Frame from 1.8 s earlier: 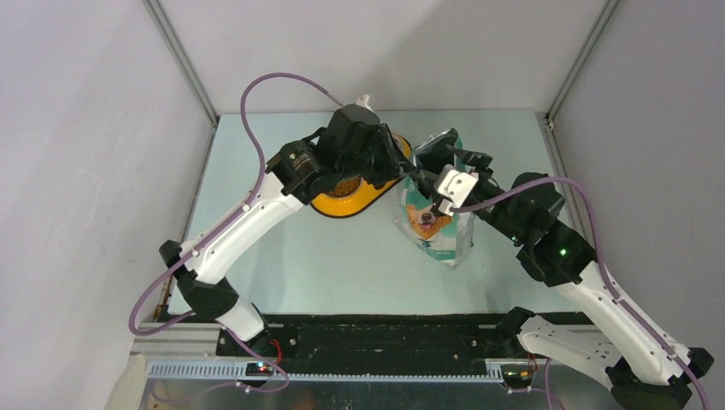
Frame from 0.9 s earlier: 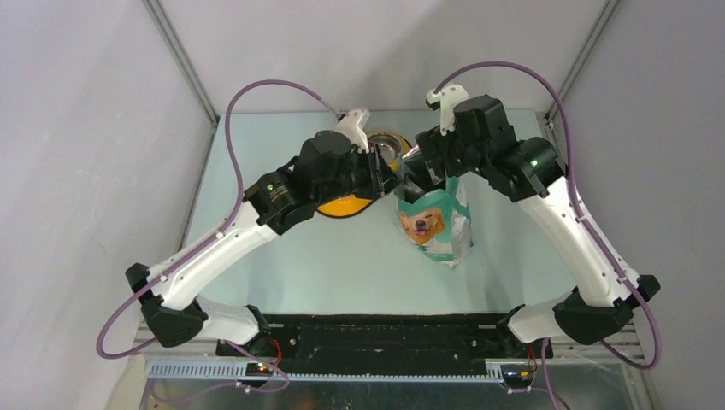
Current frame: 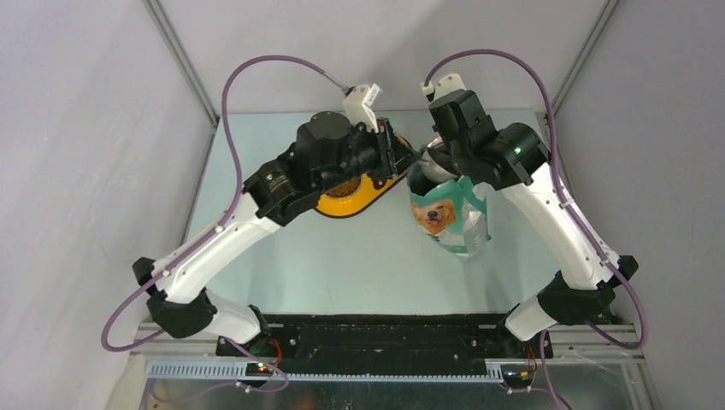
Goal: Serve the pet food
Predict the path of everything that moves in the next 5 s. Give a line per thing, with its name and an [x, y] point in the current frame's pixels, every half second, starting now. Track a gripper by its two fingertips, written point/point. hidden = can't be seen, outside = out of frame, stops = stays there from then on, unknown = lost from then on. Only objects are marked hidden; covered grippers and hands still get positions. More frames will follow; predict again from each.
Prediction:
teal pet food bag: [449, 205] [442, 214] [436, 221] [439, 215] [443, 212] [450, 211] stops
metal scoop: [428, 169] [409, 202] [393, 229] [404, 213] [409, 206] [418, 198] [419, 197] [424, 195] stops
robot's left gripper: [413, 154]/[418, 155] [397, 192]/[402, 194] [404, 192]/[409, 194] [421, 174]/[426, 176] [428, 163]/[433, 165] [417, 173]/[422, 175] [400, 200]/[405, 203] [396, 210]/[401, 214] [397, 219]/[401, 223] [401, 207]/[406, 210] [403, 211]/[408, 215]
robot's right gripper: [472, 138]/[472, 138] [492, 104]/[492, 104] [468, 142]/[469, 142] [435, 202]/[465, 190] [431, 188]/[454, 183] [449, 185]/[460, 184] [465, 180]/[471, 180] [465, 180]/[469, 180] [463, 183]/[465, 183] stops

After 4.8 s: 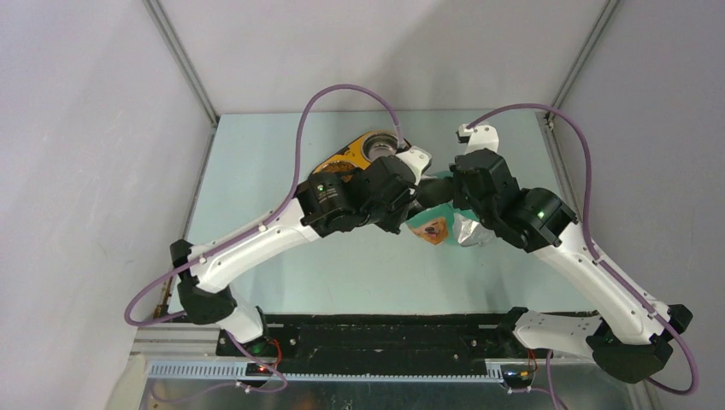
metal scoop: [426, 194] [428, 193] [427, 193] [421, 193] [421, 196] [422, 198] [429, 193] [438, 189] [446, 190] [440, 193] [432, 197]
robot's left gripper: [398, 213]/[403, 216] [416, 208]/[421, 211] [405, 200]/[410, 202] [386, 204]/[390, 207] [390, 220]/[393, 224] [386, 219]/[390, 224] [404, 183]/[409, 187] [416, 190]/[421, 194] [427, 199]/[431, 204] [430, 197]/[435, 200] [414, 205]/[419, 207]
robot's right gripper: [459, 183]/[460, 183] [463, 180]/[464, 180] [469, 178]/[470, 178] [473, 174]/[473, 174] [472, 176]/[473, 176] [470, 176]/[471, 176] [474, 174]/[475, 174] [475, 174]/[475, 174] [476, 175]/[476, 175] [478, 173]/[478, 173] [472, 177]/[472, 177]

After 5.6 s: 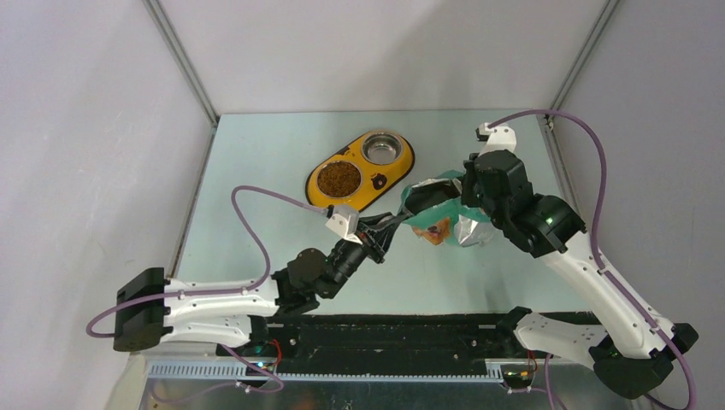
metal scoop: [421, 203] [425, 200] [428, 197] [424, 203] [419, 208] [420, 207] [427, 201] [432, 198] [440, 193] hidden hidden
robot's left gripper: [394, 214]/[398, 217] [381, 223]/[386, 226] [399, 200]/[404, 203] [390, 208]/[395, 211] [381, 224]/[386, 227] [365, 227]/[393, 239] [353, 196]/[386, 205] [419, 181]/[445, 195] [413, 197]/[433, 207] [410, 186]/[432, 194] [417, 196]/[437, 204]

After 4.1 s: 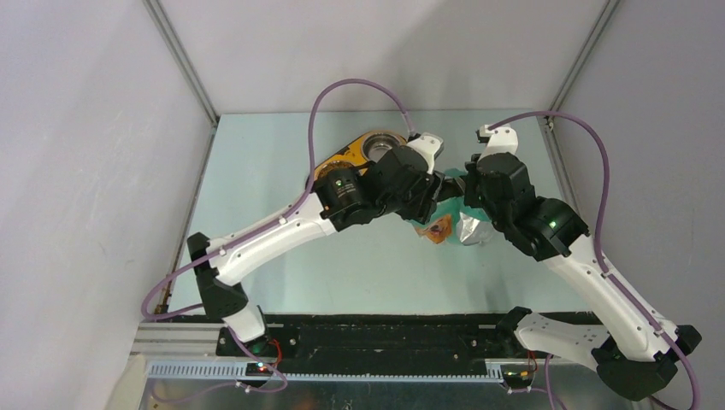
metal scoop: [442, 193] hidden hidden hidden hidden [441, 198] [431, 201] [423, 204] [418, 208] [419, 202] [419, 196]
robot's left gripper: [414, 197]/[434, 207] [414, 185]/[435, 191] [419, 197]/[441, 208] [411, 205]/[435, 219] [422, 218]/[426, 221] [416, 210]/[421, 213] [407, 216]/[411, 220] [400, 217]/[404, 221] [387, 225]/[391, 229] [394, 230]/[397, 235] [390, 216]/[394, 221]

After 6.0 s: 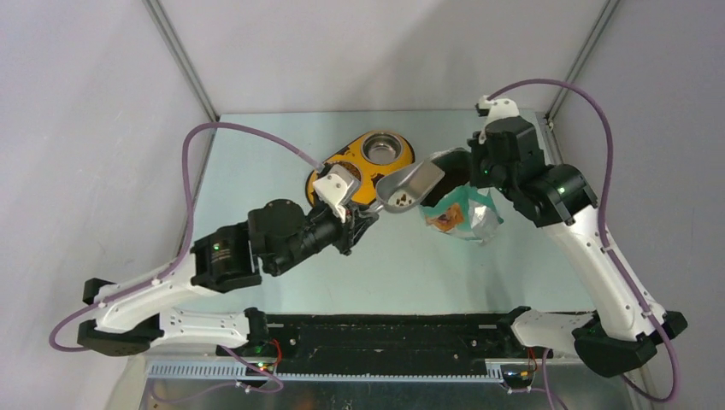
metal scoop: [401, 191] hidden hidden hidden hidden [446, 187] [432, 192] [424, 199] [419, 200] [420, 193] [421, 187]
robot's left gripper: [373, 209]/[378, 213] [379, 213]/[384, 217] [403, 209]/[407, 213] [414, 205]/[418, 209] [433, 195]/[437, 199] [424, 198]/[429, 201] [406, 206]/[411, 209] [396, 221]/[401, 225] [394, 219]/[399, 223] [404, 202]/[409, 206] [401, 191]/[406, 195]
robot's right gripper: [472, 165]/[472, 165] [459, 179]/[459, 179] [458, 180]/[458, 180] [466, 174]/[466, 174] [476, 167]/[476, 167] [471, 174]/[471, 174] [474, 171]/[474, 171] [472, 172]/[472, 172] [475, 169]/[475, 169] [461, 170]/[461, 170] [460, 169]/[460, 169]

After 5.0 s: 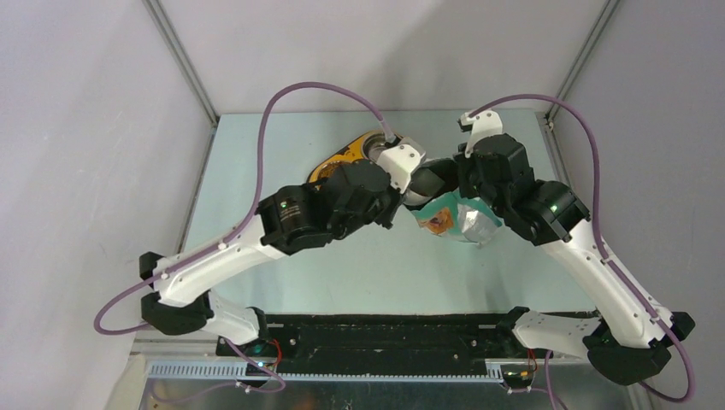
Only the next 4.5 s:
teal pet food bag: [457, 205] [445, 213] [434, 217] [424, 218] [427, 217] [430, 216] [432, 216] [438, 213] stops
metal scoop: [421, 187] hidden hidden hidden hidden [395, 208] hidden hidden [409, 206] [402, 212]
robot's left gripper: [399, 191]/[404, 195] [395, 203]/[399, 207] [357, 240]/[361, 243] [374, 228]/[378, 231] [404, 206]/[408, 208] [390, 216]/[394, 219] [380, 223]/[384, 227] [401, 215]/[405, 217] [410, 210]/[414, 213] [382, 223]/[386, 227]
robot's right gripper: [461, 170]/[461, 170] [428, 180]/[428, 180] [383, 217]/[383, 217] [390, 207]/[390, 207] [407, 198]/[407, 198] [413, 195]/[413, 195] [413, 196]/[413, 196] [421, 190]/[421, 190] [432, 190]/[432, 190] [440, 187]/[440, 187]

